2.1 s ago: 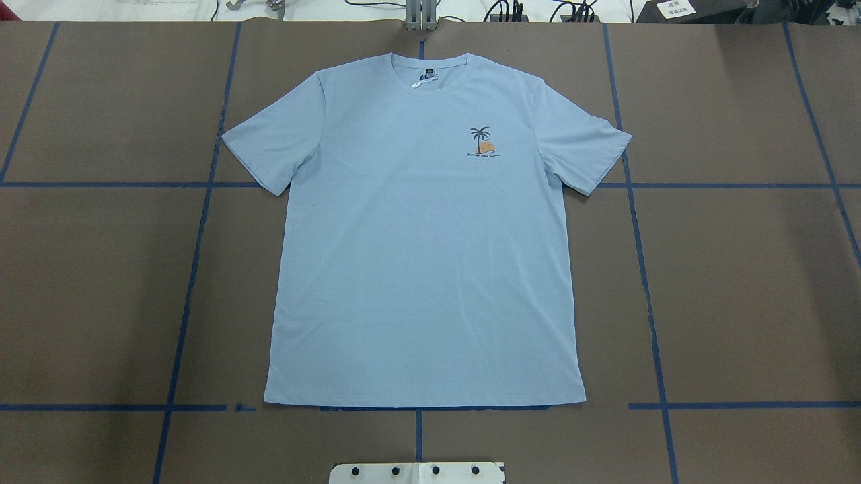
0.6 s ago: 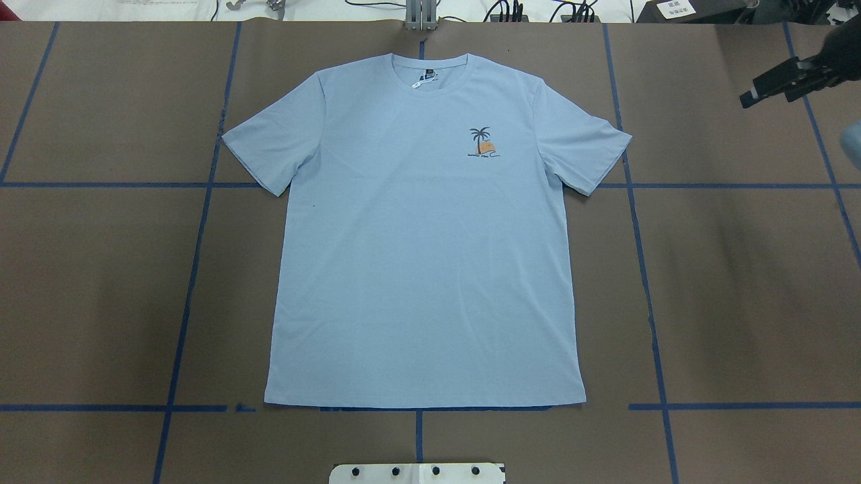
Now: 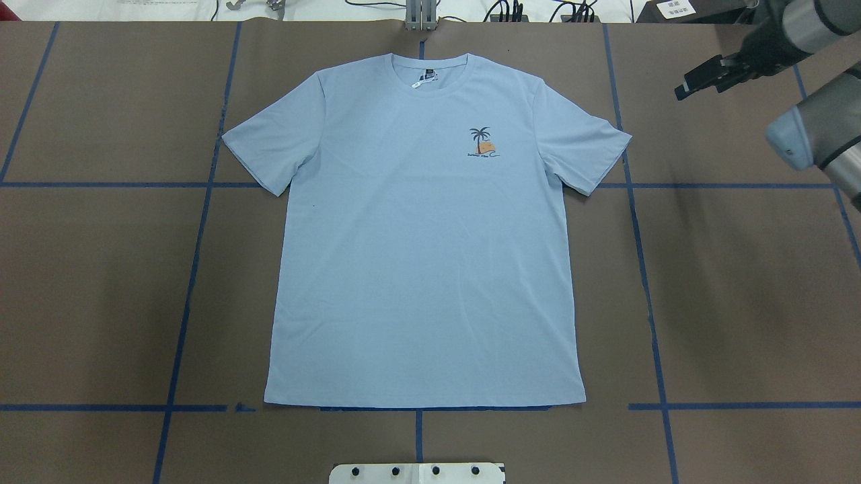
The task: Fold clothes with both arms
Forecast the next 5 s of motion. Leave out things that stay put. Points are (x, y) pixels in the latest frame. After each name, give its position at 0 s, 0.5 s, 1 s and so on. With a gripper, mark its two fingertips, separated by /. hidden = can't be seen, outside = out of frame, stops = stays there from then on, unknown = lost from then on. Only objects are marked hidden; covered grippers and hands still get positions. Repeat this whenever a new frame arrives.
robot's left gripper: outside outside outside outside outside outside outside outside outside outside (28, 97)/(83, 93)
robot's right gripper: (628, 103)/(666, 95) (594, 134)/(633, 126) (608, 137)/(647, 130) (612, 139)/(641, 134) (617, 141)/(630, 139) (604, 135)/(604, 135) (546, 115)/(546, 114) (467, 112)/(467, 112) (457, 112)/(477, 108) (461, 93)/(507, 88) (521, 85)/(569, 78)

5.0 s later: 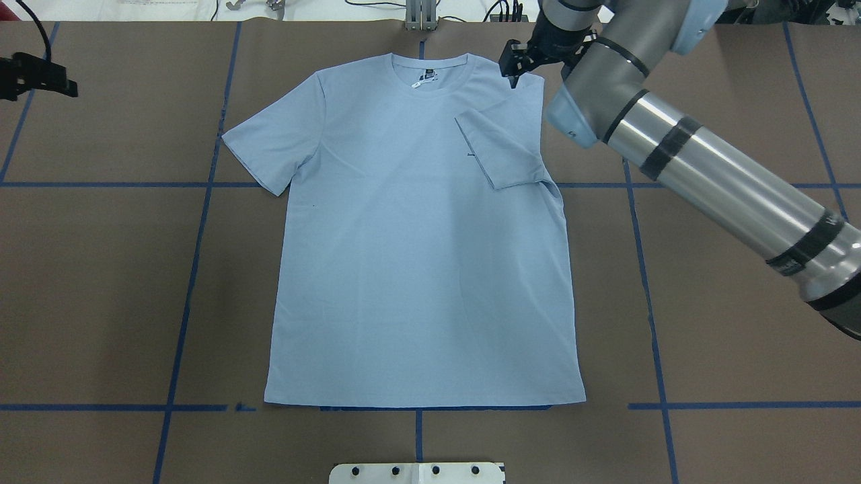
robot's left gripper: (17, 93)/(73, 90) (140, 110)/(189, 102) (184, 111)/(229, 104) (211, 142)/(252, 139) (209, 141)/(247, 138) (212, 139)/(246, 136) (219, 138)/(242, 137) (234, 135)/(237, 135) (269, 112)/(270, 112) (342, 112)/(343, 111) (368, 123)/(368, 123)
robot's right gripper: (512, 85)/(560, 79) (611, 92)/(660, 85) (628, 102)/(679, 95) (624, 102)/(674, 95) (621, 103)/(671, 95) (619, 105)/(670, 97) (619, 105)/(669, 97) (619, 105)/(670, 97) (619, 105)/(670, 98) (621, 110)/(672, 102) (621, 114)/(671, 106)

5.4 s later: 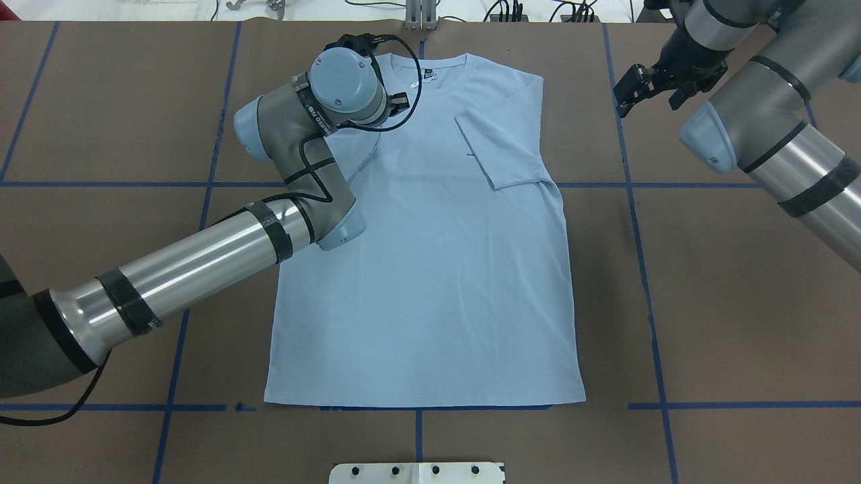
robot's left gripper: (380, 117)/(381, 117) (368, 114)/(395, 107) (325, 139)/(370, 129) (278, 165)/(332, 160) (223, 108)/(280, 115) (211, 78)/(267, 90) (167, 142)/(220, 153) (120, 186)/(173, 197) (125, 174)/(180, 186) (136, 175)/(190, 188) (143, 174)/(197, 187)
robot's right gripper: (620, 114)/(668, 106) (614, 113)/(662, 106) (595, 134)/(644, 130) (627, 196)/(680, 196) (650, 203)/(706, 208) (666, 205)/(722, 216) (565, 268)/(617, 272) (538, 306)/(590, 309) (541, 350)/(593, 355) (539, 373)/(592, 378) (551, 378)/(602, 384)

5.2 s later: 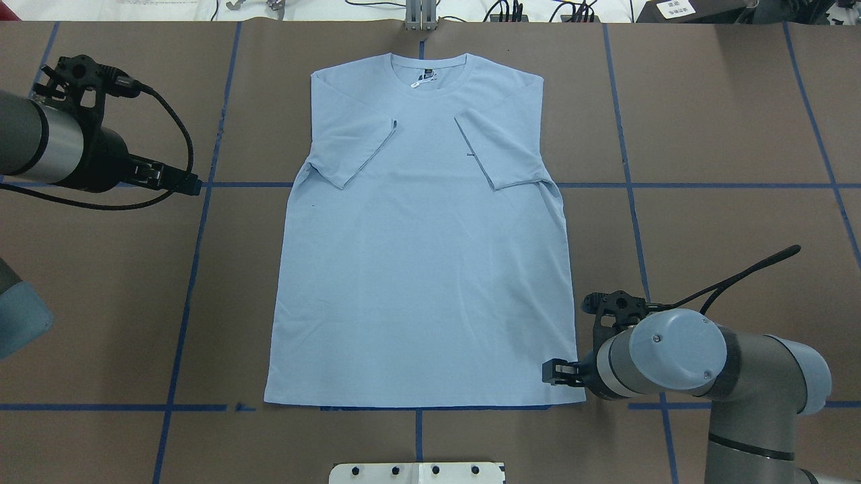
robot's left gripper: (144, 173)/(198, 187) (147, 171)/(201, 185) (148, 171)/(202, 185) (150, 170)/(204, 184) (163, 192)/(217, 201) (225, 295)/(278, 288) (253, 364)/(306, 351) (253, 382)/(305, 370) (250, 384)/(299, 372) (253, 389)/(293, 379) (257, 393)/(290, 385)
robot's right gripper: (554, 379)/(602, 385) (555, 384)/(600, 389) (559, 389)/(592, 393) (573, 392)/(574, 392) (560, 382)/(561, 382) (556, 358)/(557, 358) (552, 353)/(554, 353) stops

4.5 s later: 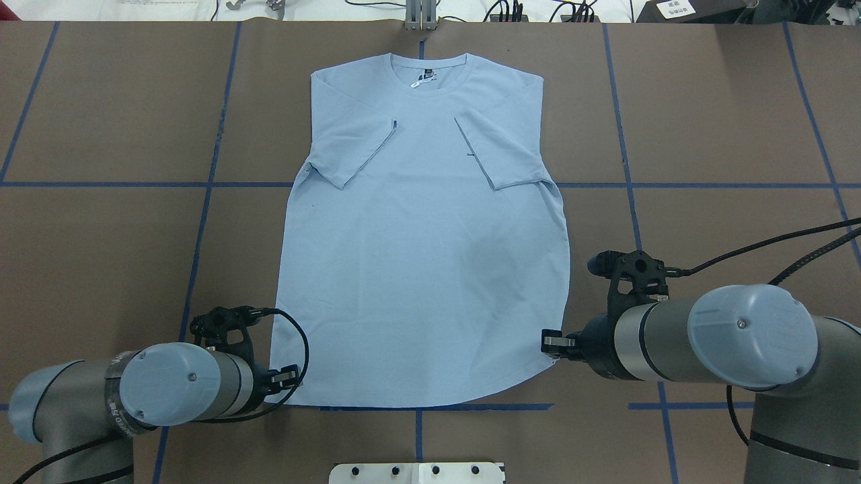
light blue t-shirt: (421, 238) (421, 238) (421, 238) (420, 239) (418, 244) (424, 278) (431, 313) (430, 312) (430, 281) (430, 235) (430, 222)
robot's left gripper: (253, 389)/(293, 380) (257, 393)/(289, 386) (265, 394)/(286, 389) (279, 397)/(280, 396) (268, 401)/(268, 400) (265, 420)/(266, 420) (266, 478)/(267, 478) (271, 459)/(272, 459) (280, 364)/(281, 364) (283, 283)/(284, 283) (280, 211)/(281, 211)
robot's right gripper: (552, 350)/(553, 350) (553, 348)/(554, 349) (553, 346)/(554, 346) (554, 346)/(555, 346) (558, 358)/(559, 358) (582, 411)/(584, 411) (604, 452)/(606, 452) (594, 393)/(595, 393) (593, 299)/(594, 299) (577, 226)/(578, 227) (577, 186)/(579, 187)

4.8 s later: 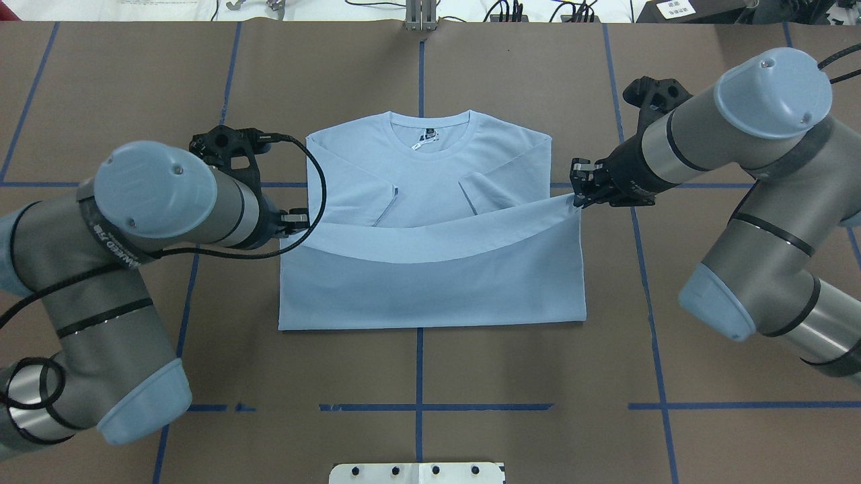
light blue t-shirt: (430, 226) (430, 217) (429, 210) stops
robot's left gripper: (283, 232)/(284, 232) (284, 180)/(284, 180) (283, 151)/(283, 151) (284, 146)/(285, 146) (290, 140)/(291, 140) (296, 138)/(297, 138) (283, 138)/(315, 134) (279, 140)/(327, 133) (274, 155)/(322, 147) stops
robot's right gripper: (576, 201)/(578, 202) (572, 162)/(573, 163) (568, 140)/(569, 141) (568, 129)/(569, 130) (555, 117)/(556, 117) (554, 114)/(556, 115) (544, 119)/(563, 126) (545, 138)/(589, 151) (567, 181)/(612, 194) (571, 213)/(617, 226) (556, 242)/(602, 252)

